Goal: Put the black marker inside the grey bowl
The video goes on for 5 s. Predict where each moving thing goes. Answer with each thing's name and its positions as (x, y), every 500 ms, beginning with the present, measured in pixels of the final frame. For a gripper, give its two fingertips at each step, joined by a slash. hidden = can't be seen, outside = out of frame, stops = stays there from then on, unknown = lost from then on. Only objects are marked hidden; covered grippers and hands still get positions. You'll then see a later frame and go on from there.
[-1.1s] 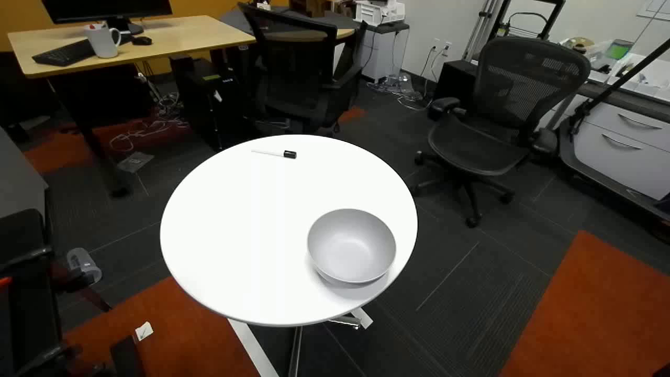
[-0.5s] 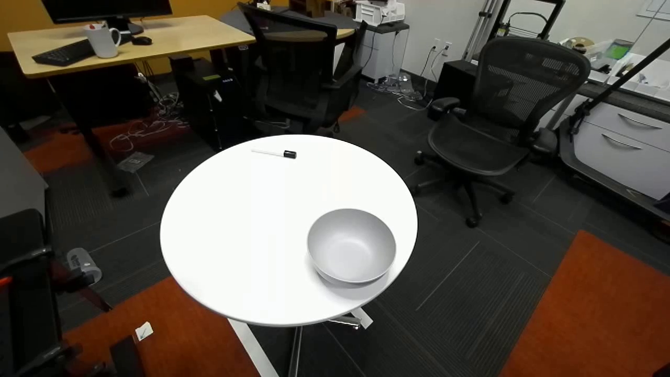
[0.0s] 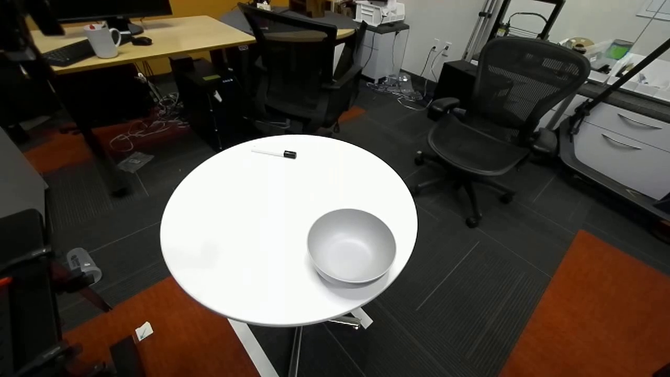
white marker with black cap: (274, 152) (274, 152) (274, 152) (274, 152) (274, 152) (274, 152) (274, 152) (275, 151) (276, 148) (277, 144) (285, 140)
gripper: (53, 73)/(60, 34) (147, 62)/(151, 33) (201, 64)/(209, 38) (220, 88)/(232, 66) (244, 114)/(255, 95) (261, 130)/(270, 112) (268, 148)/(277, 130) (269, 155)/(278, 138) (271, 158)/(278, 145) (276, 155)/(278, 151) (285, 133)/(287, 130)

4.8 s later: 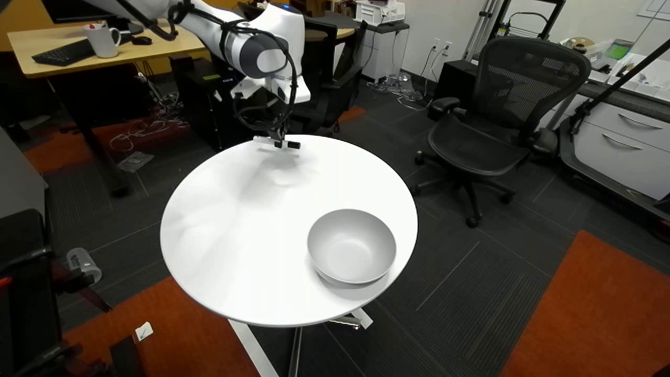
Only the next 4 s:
white marker with black cap: (277, 142) (297, 136) (313, 151) (323, 188) (332, 200) (342, 208) (360, 220) (364, 236) (352, 256)
gripper: (279, 146)/(281, 142) (297, 126)/(300, 122) (316, 153)/(321, 148) (321, 200)/(329, 194) (325, 202)/(333, 196) (335, 212)/(343, 206) (354, 222)/(362, 216) (360, 236)/(372, 229) (357, 239)/(390, 221)

